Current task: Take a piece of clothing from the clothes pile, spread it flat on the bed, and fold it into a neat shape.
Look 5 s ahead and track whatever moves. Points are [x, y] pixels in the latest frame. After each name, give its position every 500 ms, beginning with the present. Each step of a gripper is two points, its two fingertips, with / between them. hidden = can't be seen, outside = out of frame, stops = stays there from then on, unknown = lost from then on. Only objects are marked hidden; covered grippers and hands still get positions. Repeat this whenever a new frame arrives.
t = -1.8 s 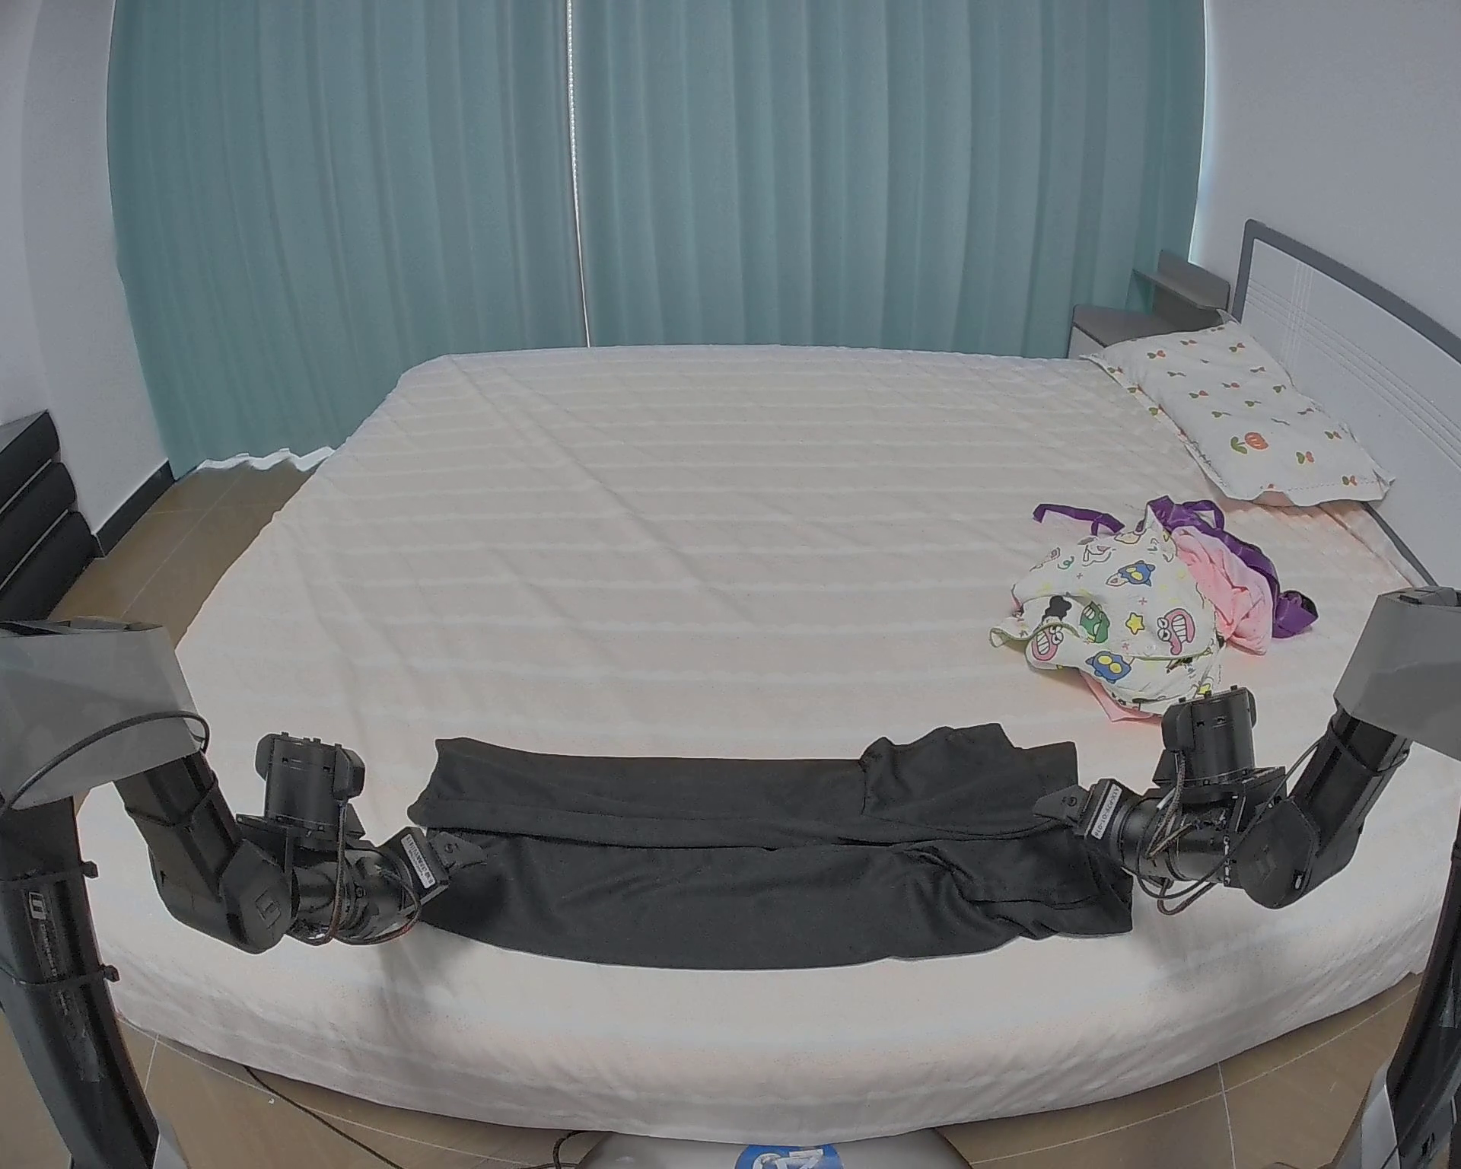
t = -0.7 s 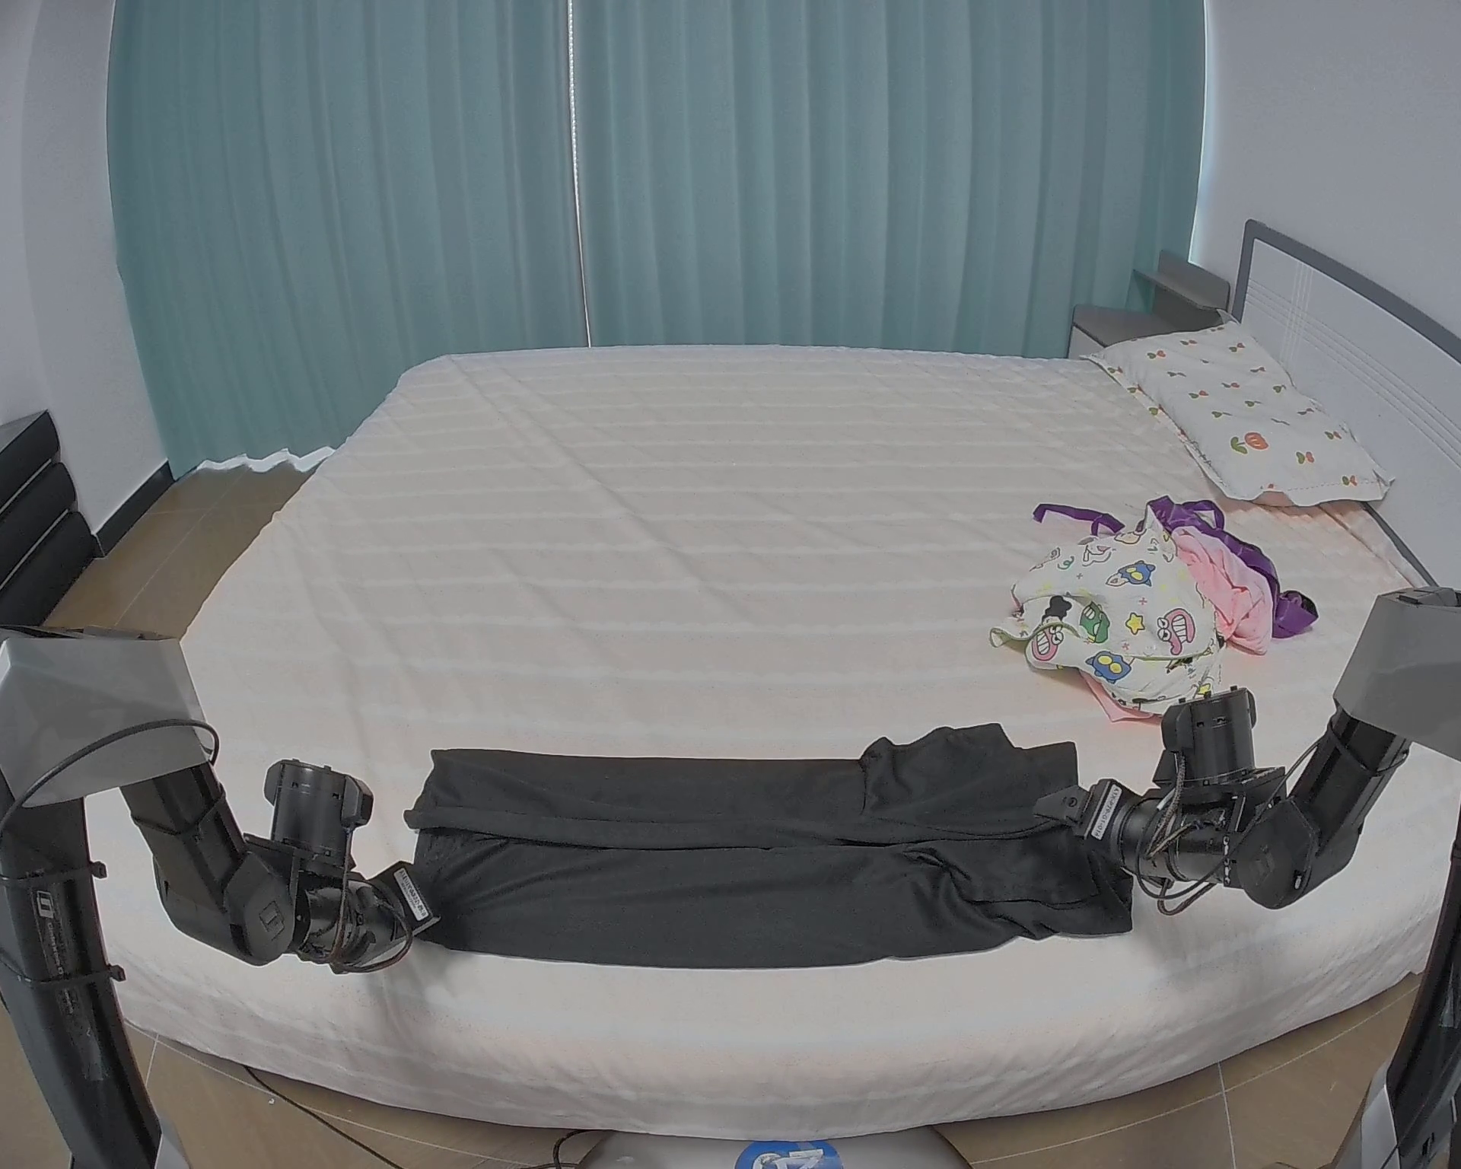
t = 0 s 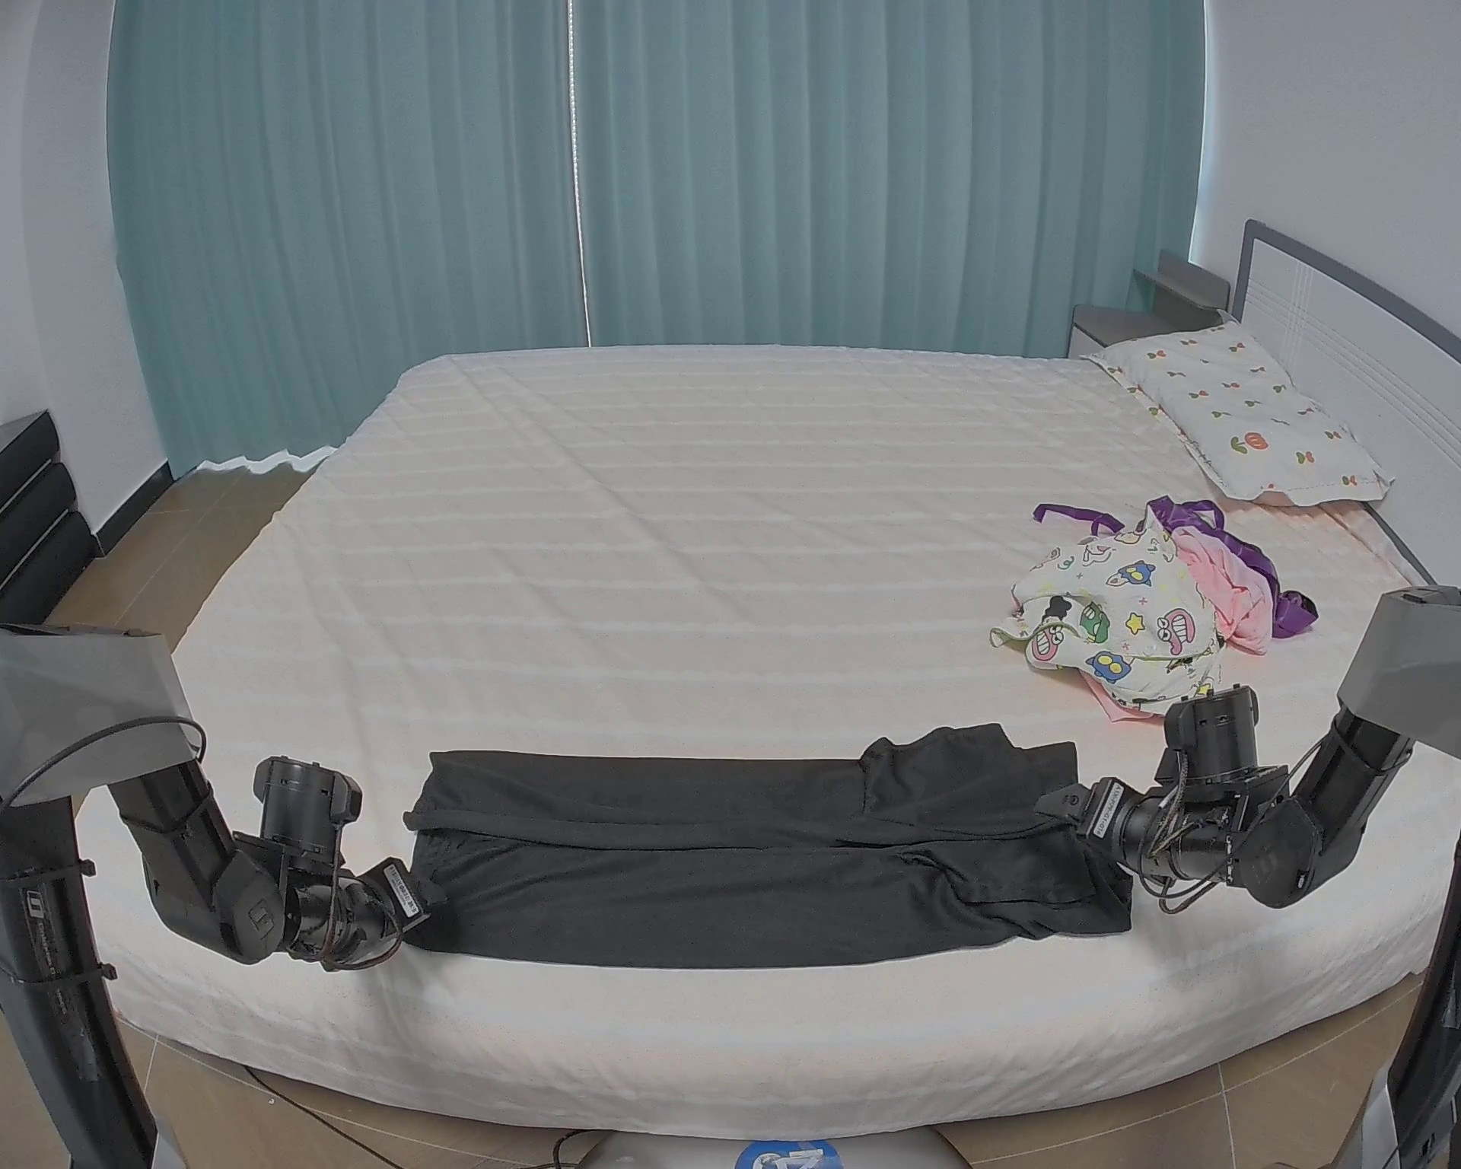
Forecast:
robot's left gripper: [376, 934]/[444, 890] [375, 843]/[442, 779] [392, 806]/[459, 744] [397, 829]/[465, 769] [399, 827]/[468, 767] [396, 825]/[465, 766] [394, 815]/[465, 759] [410, 813]/[487, 772] [432, 821]/[506, 780] [426, 823]/[503, 793] [435, 823]/[512, 800]
robot's right gripper: [1044, 801]/[1118, 845] [1041, 783]/[1111, 833] [1003, 697]/[1061, 760] [966, 692]/[1027, 739] [993, 730]/[997, 733] [1013, 724]/[1016, 726] [992, 706]/[1050, 753] [1001, 697]/[1057, 750] stops

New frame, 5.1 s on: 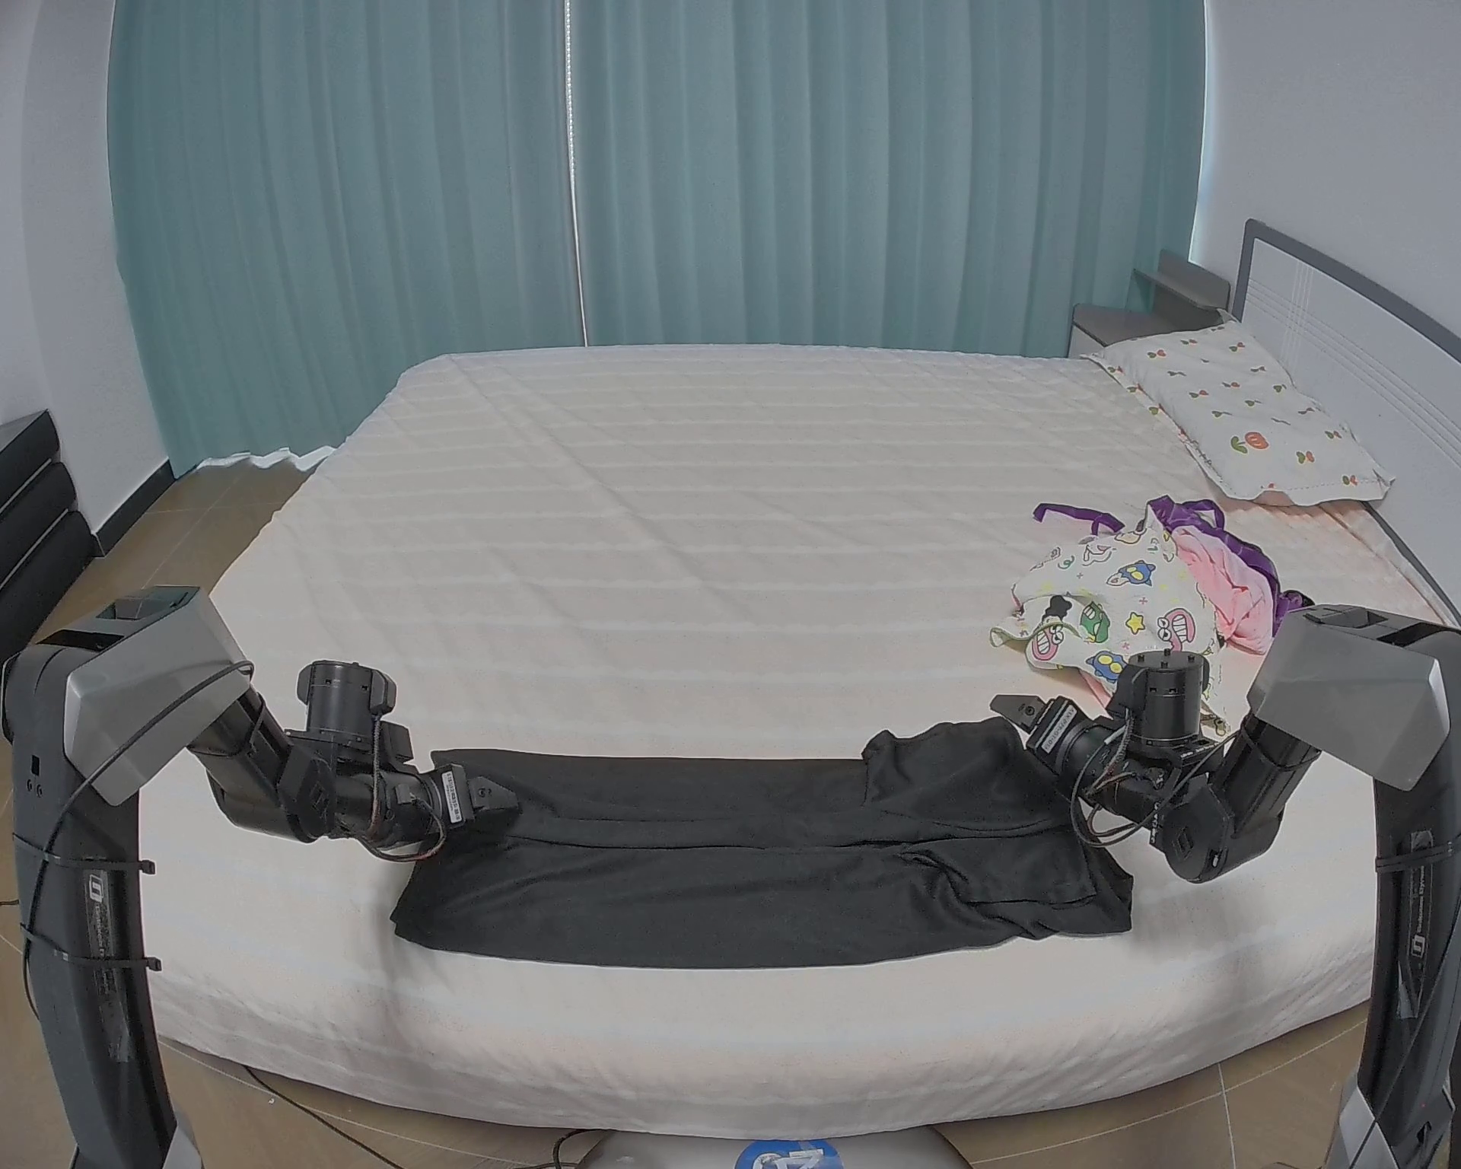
black garment: [769, 854] [767, 854] [753, 859] [747, 859] [710, 860] [657, 864] [652, 867] [616, 869] [565, 869] [514, 868] [477, 872]
robot's left gripper: [443, 823]/[511, 803] [457, 822]/[464, 819] [417, 812]/[423, 810] [412, 809]/[418, 806] [370, 796]/[377, 792] [311, 776]/[317, 772] [369, 773]/[376, 768] [408, 774]/[416, 770] [479, 768]/[487, 763] [561, 758]/[570, 753] [585, 796]/[618, 775]

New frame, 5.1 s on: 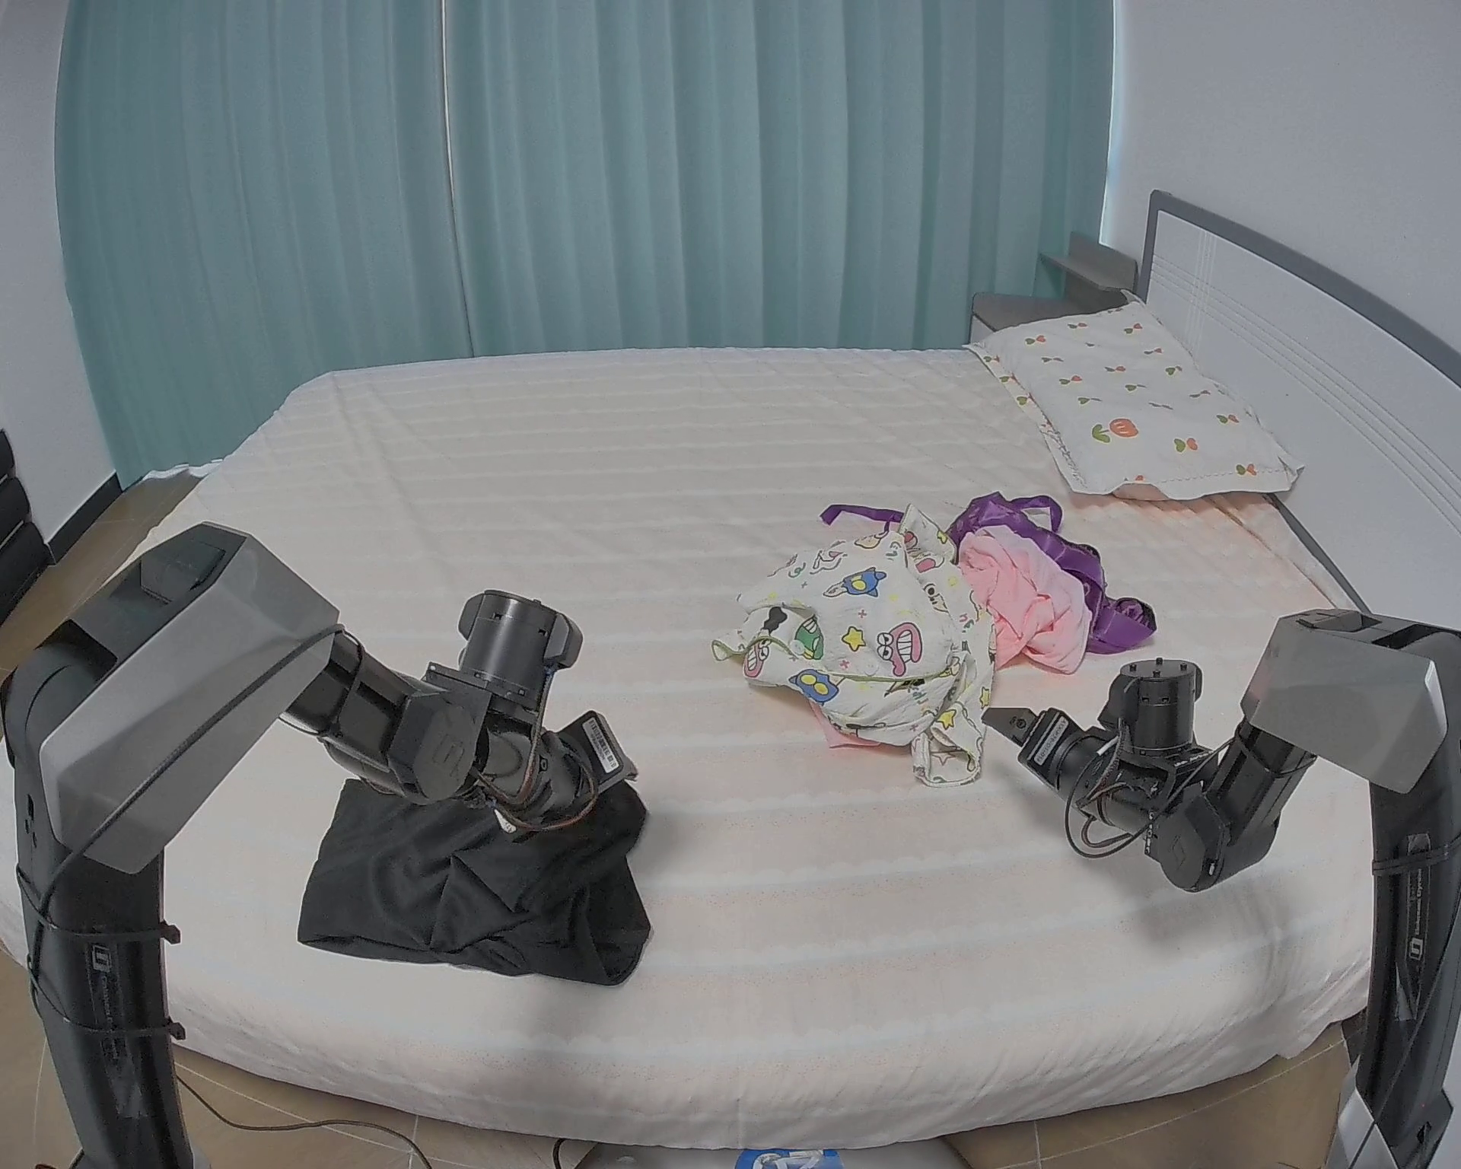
black garment: [477, 874] [500, 863] [504, 836] [543, 834] [602, 836] [692, 843] [720, 852] [733, 857] [748, 860] [762, 863] [769, 864]
robot's left gripper: [569, 811]/[635, 769] [522, 840]/[603, 765] [455, 837]/[522, 749] [458, 833]/[517, 743] [450, 855]/[500, 761] [439, 844]/[482, 750] stops
robot's right gripper: [992, 710]/[1050, 762] [992, 714]/[1050, 766] [992, 715]/[1050, 767] [990, 714]/[1049, 765] [996, 707]/[1055, 759] [942, 728]/[1007, 776] [871, 783]/[946, 822] [826, 834]/[907, 865] [812, 848]/[894, 877] [815, 866]/[861, 881] [888, 888]/[893, 889]

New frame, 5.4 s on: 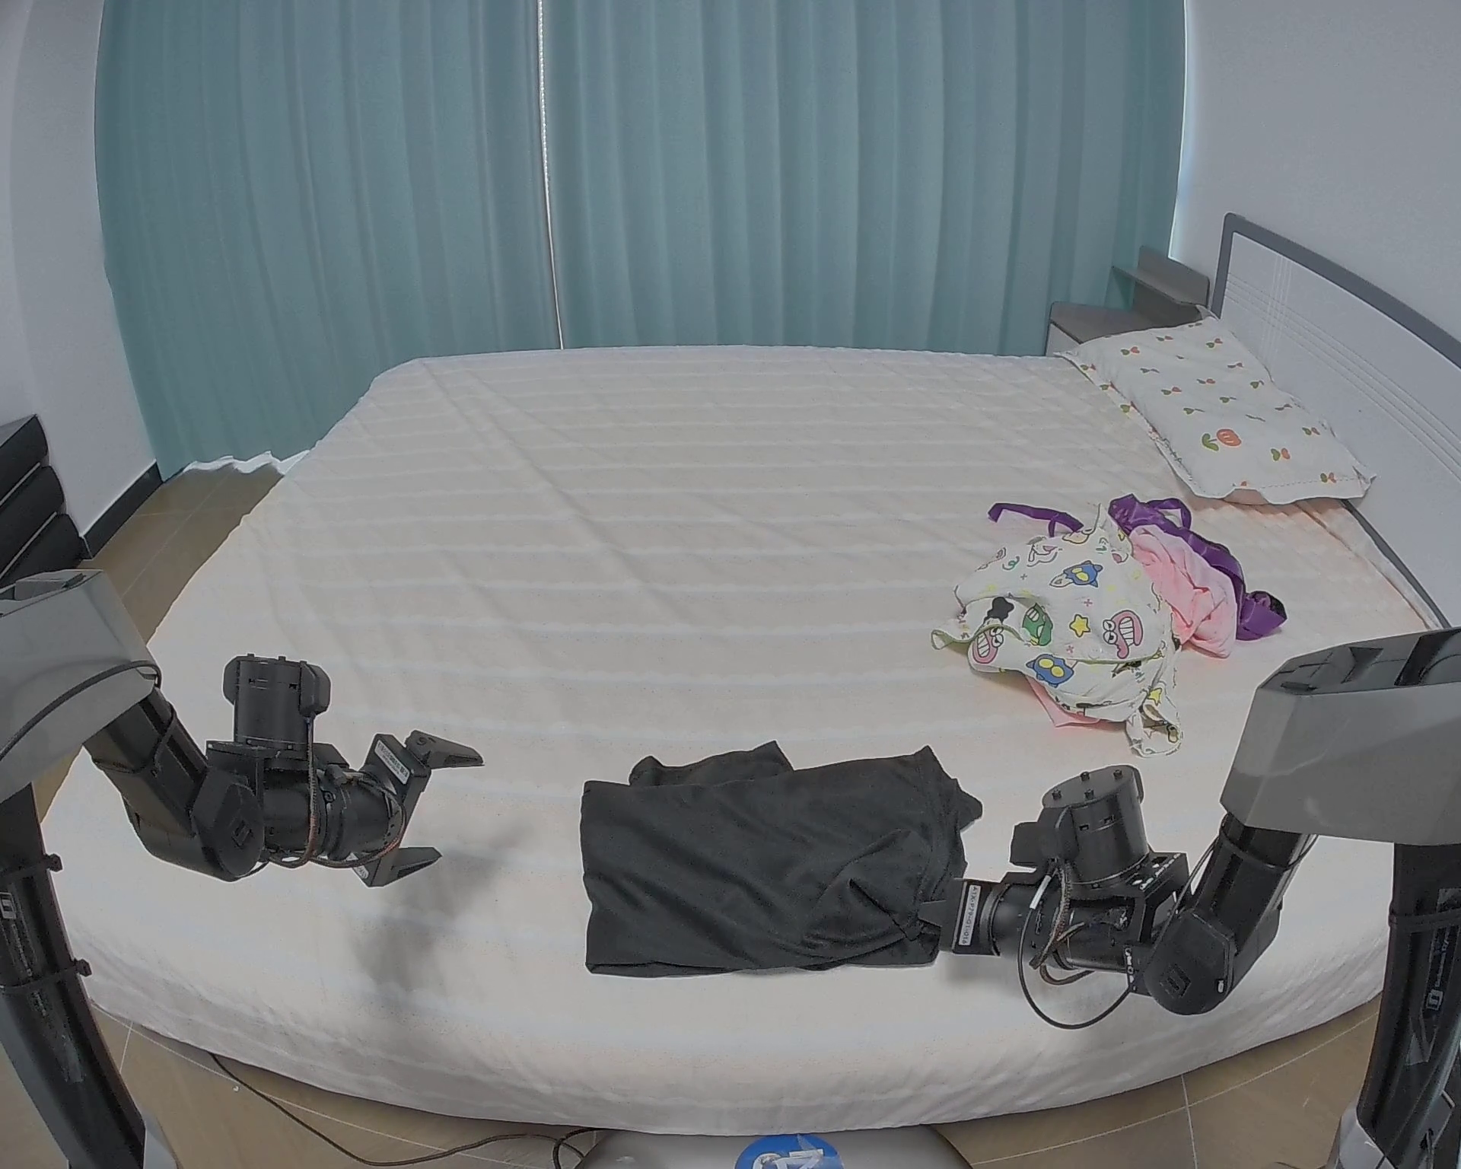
robot's right gripper: [925, 900]/[930, 901] [880, 889]/[967, 899] [864, 892]/[962, 871] [881, 904]/[938, 886] [947, 906]/[953, 904] [961, 957]/[1000, 935] [957, 840]/[1032, 830] [885, 732]/[957, 760] [888, 741]/[957, 770] [915, 745]/[931, 753] [944, 703]/[948, 705]

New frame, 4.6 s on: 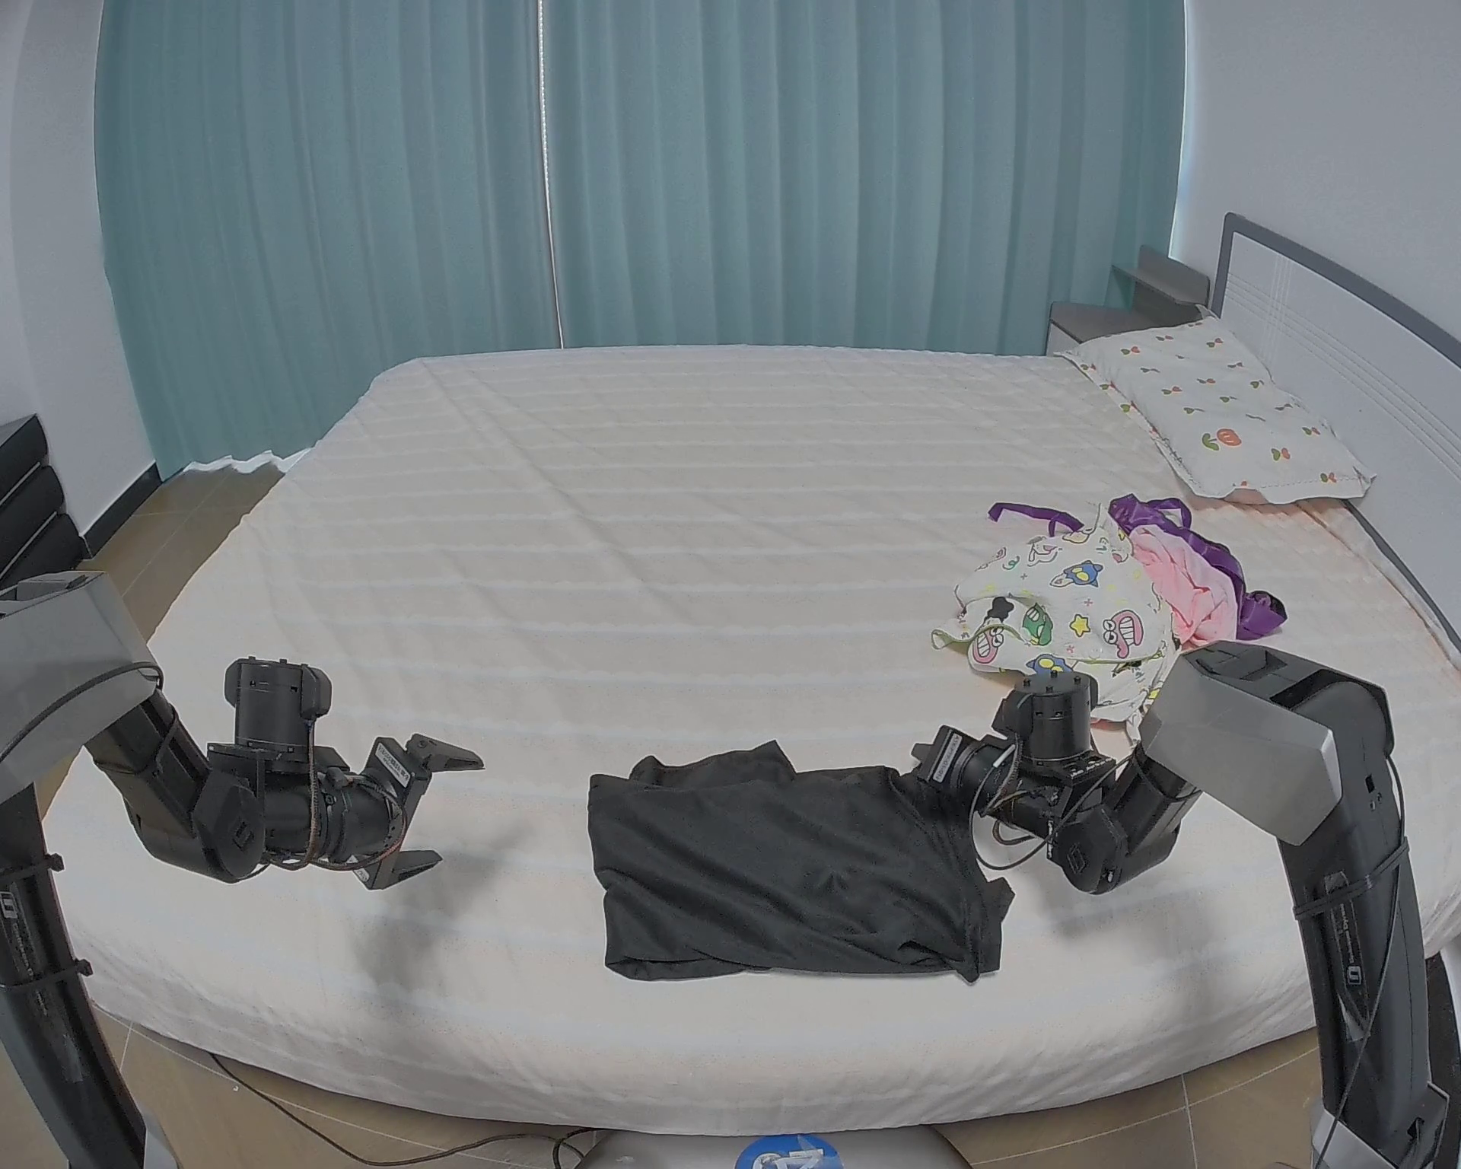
robot's left gripper: [440, 854]/[481, 763] [476, 866]/[525, 779] [535, 936]/[621, 893] [557, 940]/[649, 904] [540, 940]/[639, 914] [495, 965]/[597, 944] [461, 973]/[564, 949] [505, 921]/[594, 862] [510, 888]/[587, 814] [510, 856]/[575, 773] [530, 805]/[591, 727]
robot's right gripper: [927, 737]/[931, 739] [946, 709]/[949, 712] [911, 700]/[976, 745] [909, 702]/[974, 747] [906, 704]/[972, 749] [907, 708]/[973, 752] [906, 711]/[973, 755] [888, 730]/[954, 772] [916, 766]/[928, 774] [933, 728]/[936, 730] [941, 708]/[944, 711]

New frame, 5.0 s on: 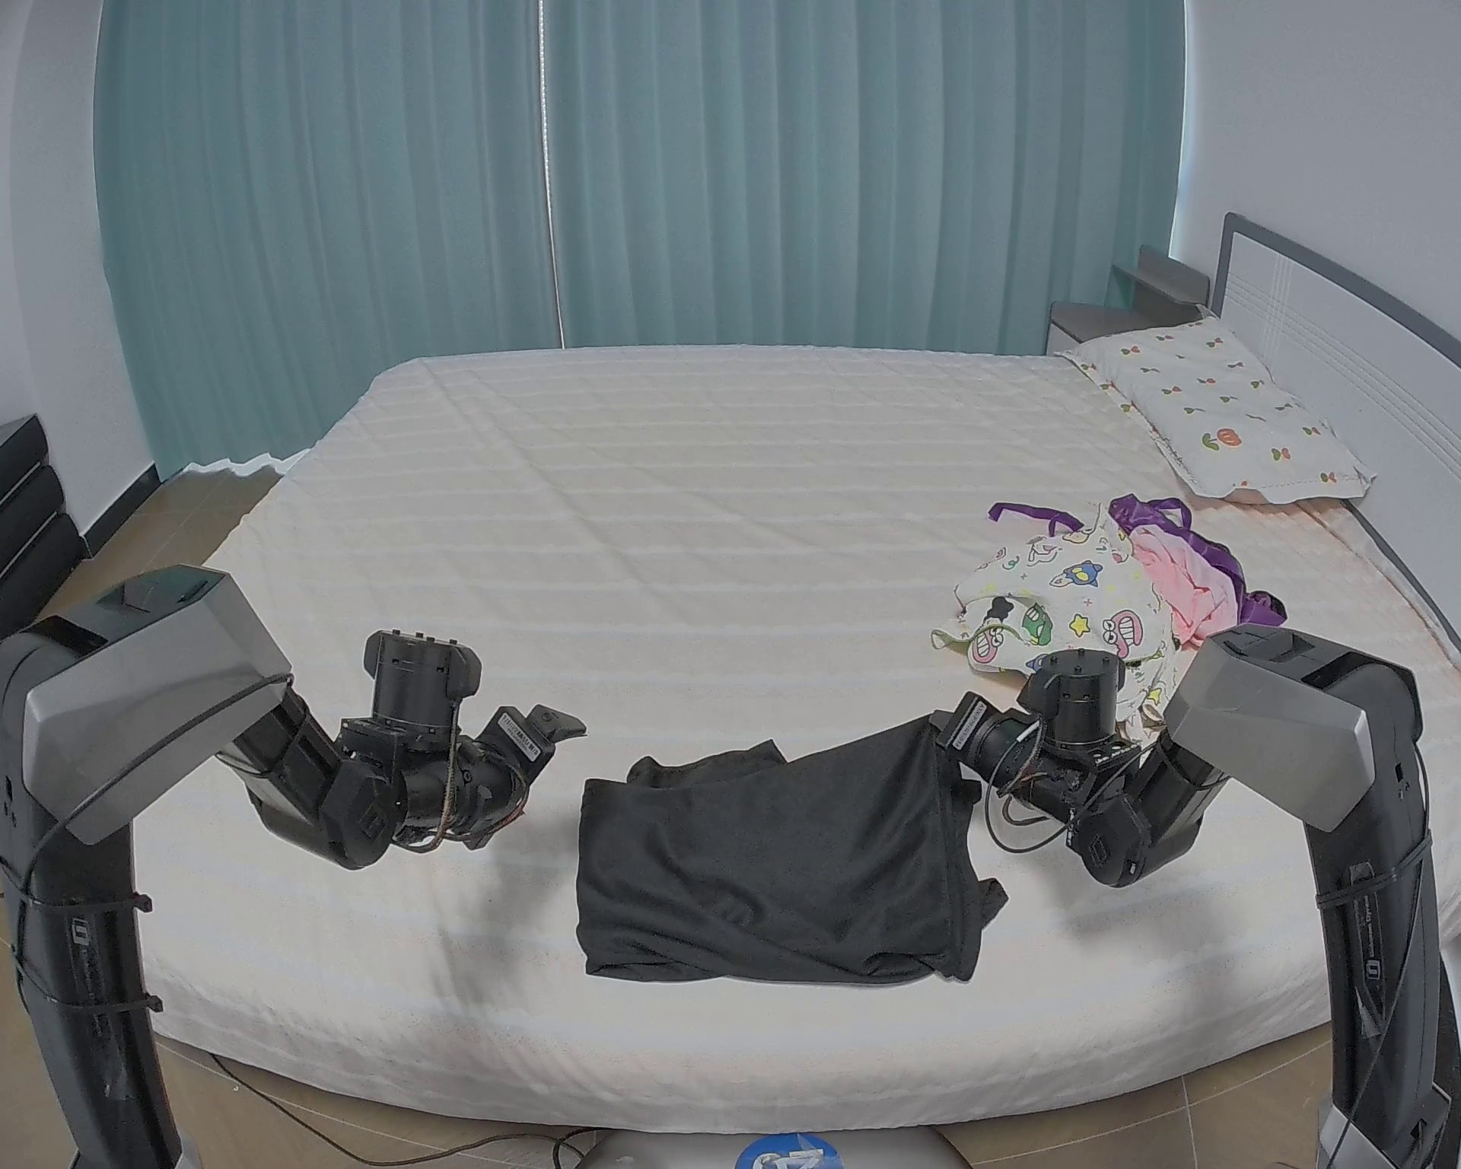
robot's left gripper: [530, 805]/[591, 727] [576, 814]/[648, 750] [602, 783]/[607, 778] [579, 780]/[585, 775] [548, 811]/[617, 748] [549, 805]/[613, 737] [548, 808]/[612, 741] [548, 808]/[613, 741] [548, 807]/[612, 740] [548, 808]/[612, 740] [546, 801]/[604, 729]
robot's right gripper: [941, 708]/[944, 711] [948, 703]/[951, 705] [944, 703]/[948, 705] [937, 694]/[947, 701] [918, 717]/[977, 759] [912, 826]/[976, 851] [882, 914]/[954, 921] [937, 941]/[941, 941] [974, 946]/[978, 946] [968, 937]/[1000, 929] [933, 769]/[1000, 796]

